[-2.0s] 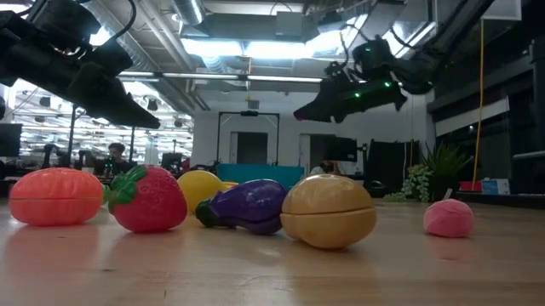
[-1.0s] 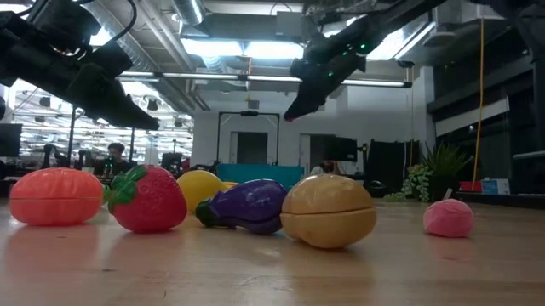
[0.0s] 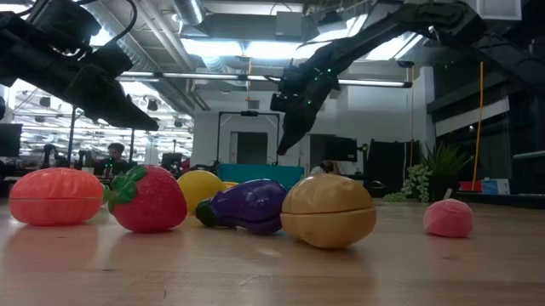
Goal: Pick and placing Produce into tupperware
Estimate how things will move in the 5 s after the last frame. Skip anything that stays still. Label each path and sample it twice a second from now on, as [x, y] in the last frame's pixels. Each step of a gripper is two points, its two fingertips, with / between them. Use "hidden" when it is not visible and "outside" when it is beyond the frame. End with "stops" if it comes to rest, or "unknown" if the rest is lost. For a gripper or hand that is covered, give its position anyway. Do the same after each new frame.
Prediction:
robot's left gripper: [158, 130]/[156, 127] [158, 130]/[155, 128] [157, 131]/[155, 129] [157, 131]/[155, 129] [157, 131]/[155, 129] [158, 130]/[155, 129] [158, 130]/[156, 128] [158, 129]/[156, 128] [162, 124]/[160, 121] [166, 114]/[166, 111] [166, 108]/[166, 105]
robot's right gripper: [279, 151]/[279, 152] [278, 168]/[277, 168] [277, 169]/[276, 168] [277, 169]/[277, 168] [276, 146]/[277, 147] [275, 119]/[276, 123] [248, 117]/[250, 121] [268, 107]/[269, 111] [320, 78]/[319, 83] [355, 84]/[353, 89] [358, 93]/[355, 97]

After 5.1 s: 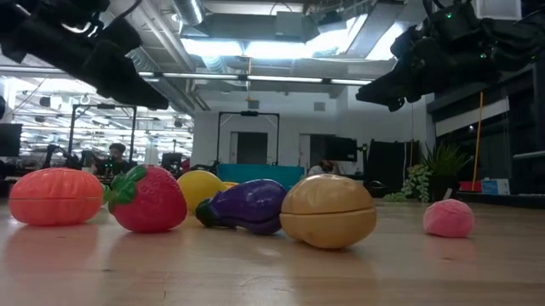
robot's left gripper: [169, 108]/[168, 105] [180, 113]/[179, 111] [200, 112]/[198, 110] [217, 130]/[217, 129] [226, 140]/[227, 140] [233, 137]/[232, 137] [233, 137]/[234, 135] [225, 140]/[225, 138] [221, 147]/[225, 144] [214, 187]/[212, 190] [212, 203]/[211, 208]

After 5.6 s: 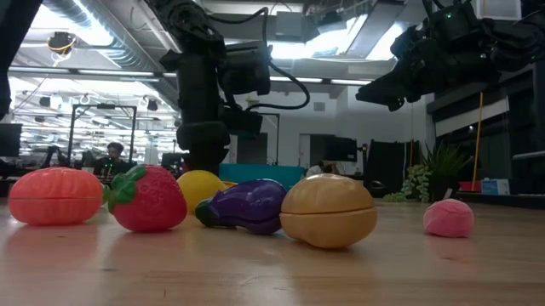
yellow-orange elongated toy produce: [213, 193] [214, 180] [219, 122] [204, 85] [180, 98] [190, 72] [204, 69] [216, 86] [220, 94] [234, 107] [246, 126]
robot's left gripper: [211, 206]/[210, 207] [209, 199]/[208, 200] [225, 123]/[224, 120] [209, 92]/[208, 89] [187, 114]/[187, 111] [203, 80]/[200, 74] [218, 72]/[216, 66] [222, 94]/[225, 91] [218, 100]/[222, 98] [239, 113]/[242, 112] [249, 135]/[251, 133]

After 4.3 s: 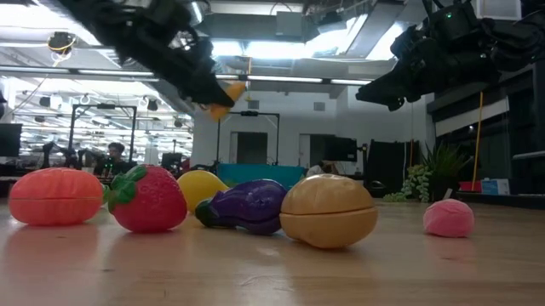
yellow-orange elongated toy produce: [227, 100] [246, 118] [246, 137] [245, 156] [246, 162] [247, 163] hidden hidden hidden hidden hidden
robot's left gripper: [230, 108]/[233, 107] [248, 126]/[250, 125] [248, 146]/[250, 145] [244, 167]/[245, 166] [245, 171]/[246, 170] [244, 172]/[245, 170] [243, 171]/[244, 170] [250, 133]/[251, 131] [237, 97]/[237, 93] [207, 85]/[203, 79] [188, 88]/[184, 83]
robot's right gripper: [358, 92]/[355, 97] [358, 94]/[355, 98] [358, 94]/[356, 99] [358, 94]/[356, 99] [359, 94]/[356, 99] [359, 94]/[356, 99] [359, 94]/[356, 99] [359, 95]/[356, 99] [359, 96]/[356, 101] [362, 88]/[357, 95] [377, 62]/[371, 72]

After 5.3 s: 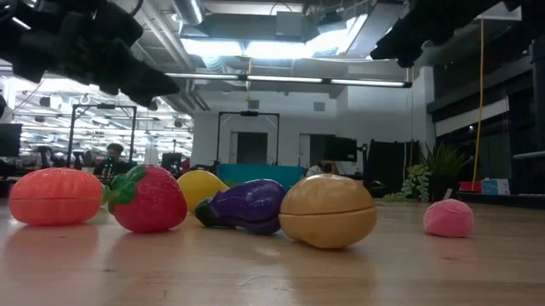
pink round toy fruit: [448, 218] [448, 218] [448, 218] [448, 218] [448, 218] [448, 218] [446, 218] [438, 214] [405, 128] [416, 70] [424, 58]
robot's left gripper: [179, 91]/[173, 85] [172, 88]/[166, 82] [154, 90]/[147, 86] [148, 95]/[142, 92] [146, 96]/[143, 94] [145, 96]/[144, 95] [145, 95]/[145, 95] [146, 98]/[142, 96] stops
robot's right gripper: [379, 47]/[372, 56] [382, 46]/[368, 61] [400, 79]/[380, 103] [461, 121]/[432, 153] [473, 199]/[441, 208] [470, 255]/[440, 247] [448, 255]/[434, 246] [441, 248]/[436, 245] [400, 146]/[399, 146] [409, 68]/[411, 68] [412, 69]/[412, 72]

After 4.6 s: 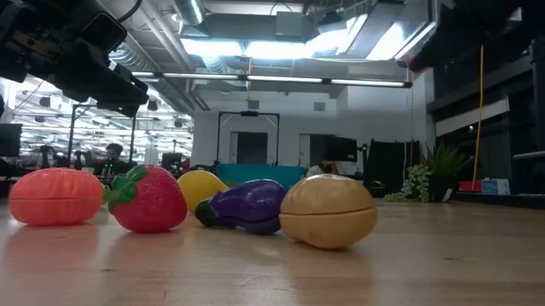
pink round toy fruit: [421, 60] [425, 57] [420, 51] [416, 45] [386, 61] [344, 87] [301, 114] [274, 137] [274, 152] hidden hidden
robot's left gripper: [147, 101]/[139, 96] [147, 100]/[143, 98] [146, 99]/[145, 98] [147, 99]/[145, 98] [148, 100]/[143, 98] [149, 101]/[142, 97] [147, 105]/[140, 101] [143, 109]/[140, 107] [145, 110]/[144, 109] [144, 114]/[142, 112] [143, 119]/[137, 116]
robot's right gripper: [413, 71]/[415, 72] [414, 60]/[413, 63] [420, 40]/[416, 44] [406, 46]/[402, 50] [379, 63]/[376, 66] [328, 86]/[326, 89] [285, 121]/[284, 123] [268, 137]/[268, 138] [277, 165]/[277, 166] stops

